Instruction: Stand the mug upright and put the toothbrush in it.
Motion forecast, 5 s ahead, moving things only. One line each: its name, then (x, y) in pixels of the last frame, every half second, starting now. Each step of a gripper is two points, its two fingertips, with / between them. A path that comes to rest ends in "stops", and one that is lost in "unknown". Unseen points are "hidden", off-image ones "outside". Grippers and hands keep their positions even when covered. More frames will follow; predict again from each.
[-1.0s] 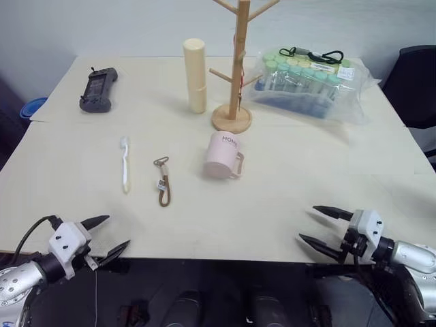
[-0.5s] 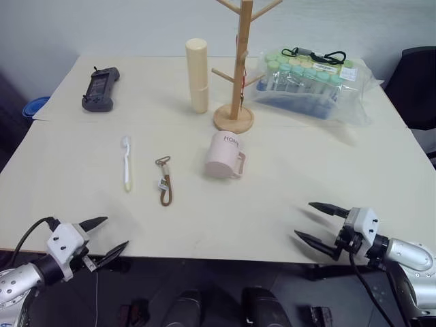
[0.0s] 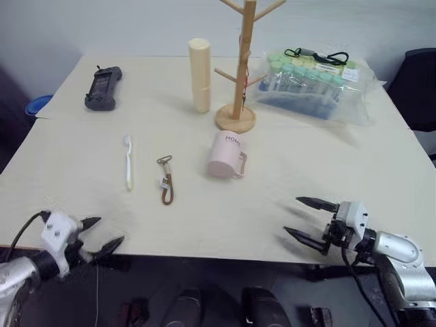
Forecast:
brown wrist strap keychain: (166, 180) (163, 181) (162, 168) (38, 211) (37, 221) (30, 225) (22, 228) (16, 230) (19, 229) (17, 230) (22, 227)
pink mug: (226, 155) (223, 155) (222, 155) (222, 155) (222, 155) (216, 155) (209, 155) (204, 155) (202, 159) (209, 165) (220, 172)
white toothbrush: (129, 162) (125, 164) (123, 163) (123, 163) (123, 163) (117, 166) (112, 168) (107, 170) (109, 169) (108, 170) (113, 168)
left gripper: (102, 218)/(125, 236) (169, 173)/(172, 175) (166, 153)/(168, 156) (37, 195)/(40, 198) (27, 168)/(56, 177) (71, 173)/(95, 190) (114, 178)/(134, 202) (149, 181)/(166, 212) (145, 184)/(162, 212) (130, 181)/(150, 205) (74, 197)/(103, 211)
right gripper: (296, 198)/(283, 227) (275, 176)/(262, 209) (278, 176)/(262, 207) (262, 167)/(247, 200) (294, 177)/(279, 204) (268, 171)/(257, 190) (241, 164)/(235, 175) (219, 160)/(217, 164) (222, 150)/(218, 155) (233, 147)/(226, 155) (267, 154)/(256, 181)

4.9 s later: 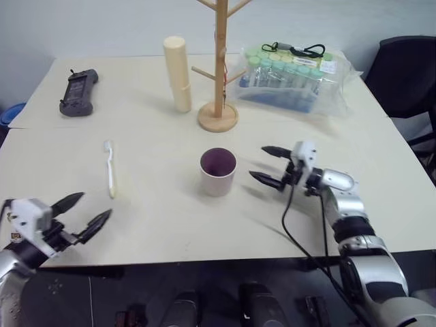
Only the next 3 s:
brown wrist strap keychain: (19, 228) (33, 220) hidden (33, 220) (33, 220) (32, 221) (29, 224)
pink mug: (218, 172) (228, 171) (221, 172) (226, 171) (228, 171) (226, 171) (223, 170)
white toothbrush: (110, 169) (123, 164) (114, 168) (150, 154) (199, 139) (240, 133) (238, 157)
left gripper: (84, 193)/(112, 209) (33, 216)/(69, 219) (135, 175)/(138, 178) (155, 161)/(158, 164) (196, 143)/(202, 146) (226, 134)/(236, 146) (194, 131)/(213, 159)
right gripper: (261, 148)/(249, 172) (292, 181)/(285, 216) (285, 176)/(277, 212) (290, 174)/(280, 209) (301, 172)/(286, 205) (311, 171)/(292, 201) (309, 171)/(290, 200)

